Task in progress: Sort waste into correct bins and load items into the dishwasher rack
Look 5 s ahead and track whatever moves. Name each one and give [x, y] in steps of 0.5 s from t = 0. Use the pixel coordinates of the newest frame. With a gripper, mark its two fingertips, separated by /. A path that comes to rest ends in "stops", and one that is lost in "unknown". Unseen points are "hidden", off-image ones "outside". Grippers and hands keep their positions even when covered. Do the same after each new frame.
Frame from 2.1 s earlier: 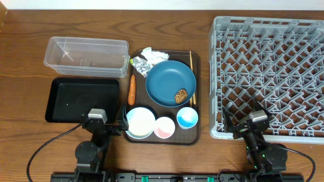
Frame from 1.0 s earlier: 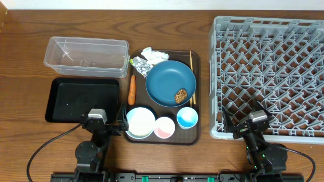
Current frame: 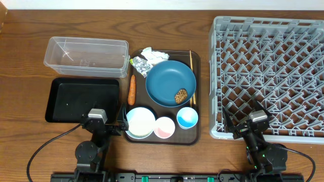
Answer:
robot's left gripper: [98, 102]/[123, 104] [98, 102]/[123, 104] [98, 102]/[123, 104] [98, 102]/[123, 104] [98, 102]/[123, 104] [98, 102]/[123, 104] [98, 102]/[123, 104] [112, 99]/[135, 108] [113, 93]/[135, 102] [124, 82]/[144, 84] [130, 85]/[148, 87]
robot's right gripper: [224, 108]/[251, 100] [224, 108]/[251, 100] [224, 108]/[251, 100] [224, 108]/[251, 100] [224, 108]/[251, 100] [224, 108]/[251, 100] [224, 108]/[251, 100] [223, 108]/[248, 100] [220, 114]/[244, 104] [220, 105]/[244, 99] [213, 101]/[234, 96]

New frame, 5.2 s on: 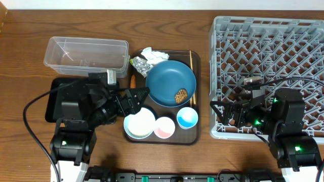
pink cup: [164, 127] [164, 127] [164, 127] [164, 127] [164, 127] [165, 126] [167, 119] [168, 108] [168, 108] [206, 110] [255, 113]
robot's left gripper: [131, 90]/[148, 90] [127, 102]/[146, 102] [126, 116]/[143, 116] [143, 121]/[158, 123] [152, 121]/[160, 122] [157, 124]/[157, 125] [153, 108]/[153, 108] [160, 99]/[160, 99] [161, 103]/[161, 103] [159, 89]/[162, 103] [160, 90]/[162, 103]
robot's right gripper: [212, 103]/[232, 96] [221, 108]/[245, 109] [207, 95]/[231, 91] [211, 91]/[236, 92] [211, 92]/[237, 93] [211, 92]/[237, 93] [207, 92]/[232, 91] [181, 106]/[188, 87] [169, 120]/[170, 105] [182, 114]/[188, 103] [259, 95]/[273, 100]

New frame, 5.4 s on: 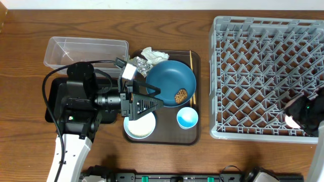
pink cup: [294, 114] [290, 119] [286, 123] stops
light blue cup: [187, 118] [187, 118] [187, 118] [187, 118] [187, 118] [187, 118] [187, 118] [187, 118] [186, 119] [185, 117] [179, 107]
robot's left gripper: [160, 90]/[162, 103] [160, 90]/[162, 103] [160, 90]/[162, 103] [165, 97]/[172, 105] [165, 112]/[185, 118] [162, 110]/[182, 116] [162, 114]/[180, 118] [171, 117]/[185, 121] [178, 117]/[179, 117] [177, 116]/[177, 116] [171, 104]/[171, 104]
robot's right gripper: [289, 111]/[301, 122] [281, 116]/[297, 130] [274, 109]/[294, 128] [257, 87]/[279, 97] [240, 90]/[262, 95] stops

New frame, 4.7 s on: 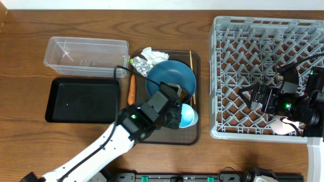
light blue cup: [185, 116] [175, 102] [179, 93] [179, 96] [177, 97] [176, 97] [175, 96] [176, 96] [200, 90] [290, 90] [311, 100]
robot's left gripper: [178, 112]/[178, 112] [166, 99]/[166, 99] [171, 89]/[172, 89] [175, 91]/[175, 91] [173, 92]/[173, 92] [173, 89]/[173, 90] [173, 89]/[173, 90] [173, 90]/[173, 90] [168, 77]/[169, 89] [163, 74]/[165, 85] [164, 76]/[164, 88]
robot's right gripper: [240, 91]/[263, 96] [229, 95]/[251, 95] [192, 101]/[207, 87] [178, 110]/[187, 92] [178, 120]/[182, 93] [179, 116]/[183, 93] [179, 115]/[183, 92] [179, 111]/[182, 93] [198, 103]/[206, 92] [284, 94]/[301, 104] [320, 104]/outside

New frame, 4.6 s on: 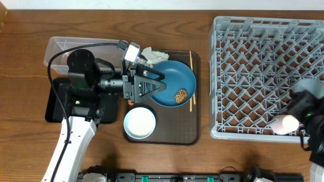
light blue cup: [310, 91] [312, 103] [313, 114] [315, 123] [315, 123] [315, 123] hidden hidden hidden hidden hidden
robot's left gripper: [164, 75]/[165, 86] [164, 77]/[164, 88] [164, 77]/[164, 89] [164, 77]/[164, 88] [159, 86]/[168, 85] [129, 94]/[150, 95] [133, 88]/[154, 91] [132, 85]/[154, 89] [142, 83]/[161, 86] [145, 86]/[158, 87] [146, 84]/[150, 84]
robot's right gripper: [299, 96]/[314, 108] [323, 107]/outside outside [311, 87]/[316, 109] [262, 76]/[283, 84] [253, 80]/[274, 86] [248, 83]/[271, 87] [249, 83]/[271, 87] [249, 86]/[271, 92] stops

